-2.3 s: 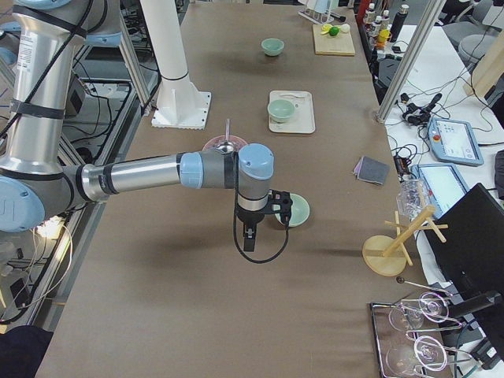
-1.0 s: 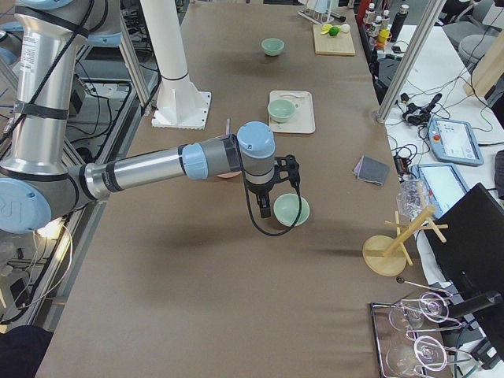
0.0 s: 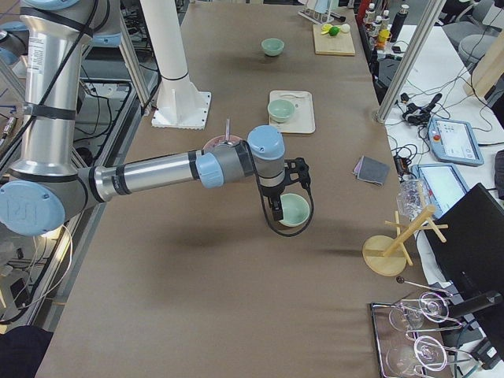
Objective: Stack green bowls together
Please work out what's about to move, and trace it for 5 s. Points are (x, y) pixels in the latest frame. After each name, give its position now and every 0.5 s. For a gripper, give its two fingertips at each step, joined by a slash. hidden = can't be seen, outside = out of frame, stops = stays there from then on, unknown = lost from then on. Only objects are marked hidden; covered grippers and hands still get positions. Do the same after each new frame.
light green bowl: (272, 47) (272, 47) (272, 47) (272, 47) (272, 47) (272, 47) (273, 48) (275, 50) (277, 55) (280, 69) (281, 83)
robot's left gripper: (289, 2)/(285, 7) (286, 22)/(283, 28) (282, 33)/(280, 39) (277, 37)/(276, 40) (275, 38)/(274, 41) (274, 40)/(273, 42) (274, 41)/(273, 42) (274, 42)/(274, 42) (280, 46)/(280, 46) (284, 57)/(284, 57) (279, 75)/(279, 76)

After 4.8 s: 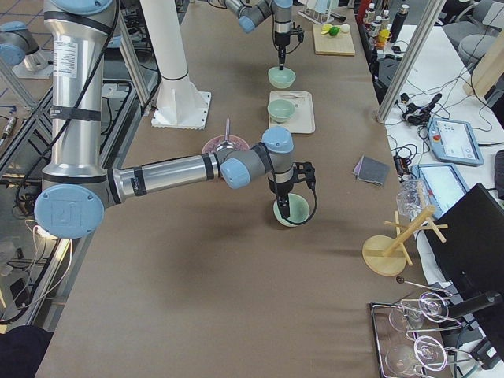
light green bowl: (281, 77) (281, 92) (280, 99) (280, 103) (280, 105) (280, 107) stops
robot's left gripper: (280, 70)/(280, 70) (278, 84)/(278, 85) (276, 92)/(276, 93) (276, 97)/(276, 97) (276, 98)/(276, 98) (276, 98)/(276, 99) (277, 100)/(277, 100) (278, 100)/(278, 101) (278, 100)/(278, 101) (279, 95)/(280, 101) (277, 73)/(278, 80)

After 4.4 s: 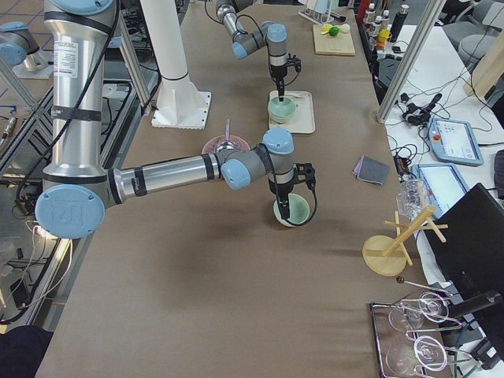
light green bowl: (291, 210) (291, 210) (291, 210) (291, 210) (291, 210) (291, 210) (291, 210) (293, 202) (296, 189) (296, 173) (290, 142)
robot's left gripper: (279, 97)/(280, 102) (277, 80)/(278, 87) (281, 46)/(279, 54) (277, 32)/(276, 38) (277, 30)/(276, 37) (277, 30)/(276, 37) (277, 30)/(275, 37) (277, 30)/(275, 37) (277, 31)/(275, 37) (278, 28)/(277, 34) (284, 9)/(280, 15)
robot's right gripper: (281, 196)/(285, 217) (281, 198)/(285, 219) (288, 204)/(291, 225) (300, 207)/(303, 225) (298, 212)/(299, 227) (292, 220)/(292, 234) (292, 224)/(292, 229) (292, 224)/(292, 227) (293, 220)/(293, 222) (300, 180)/(301, 181) (295, 131)/(295, 131)

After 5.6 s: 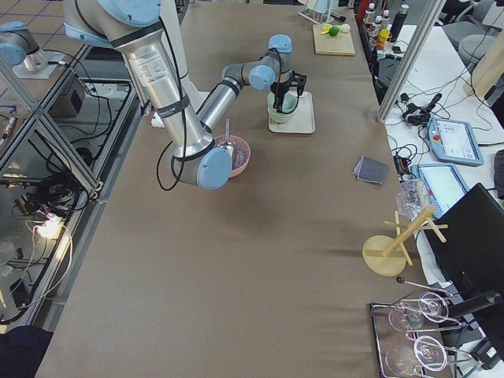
robot's right gripper: (279, 112)/(279, 113) (278, 107)/(277, 108) (280, 108)/(280, 109) (282, 112)/(282, 113) (281, 113)/(281, 114) (280, 113)/(280, 114) (280, 114)/(280, 115) (285, 105)/(283, 118) (291, 110)/(290, 124) (298, 146)/(303, 161) (288, 200)/(295, 221)

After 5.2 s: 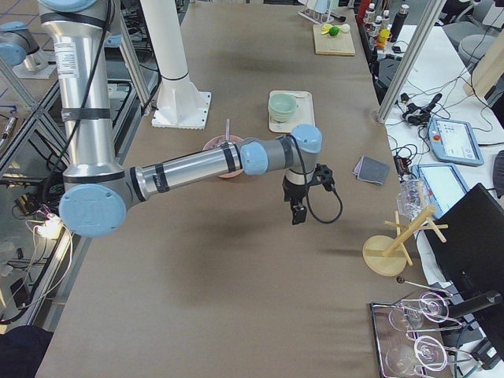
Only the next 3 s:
robot's right gripper: (277, 222)/(285, 246) (253, 247)/(257, 275) (249, 250)/(252, 277) (248, 249)/(251, 277) (247, 252)/(249, 280) stops

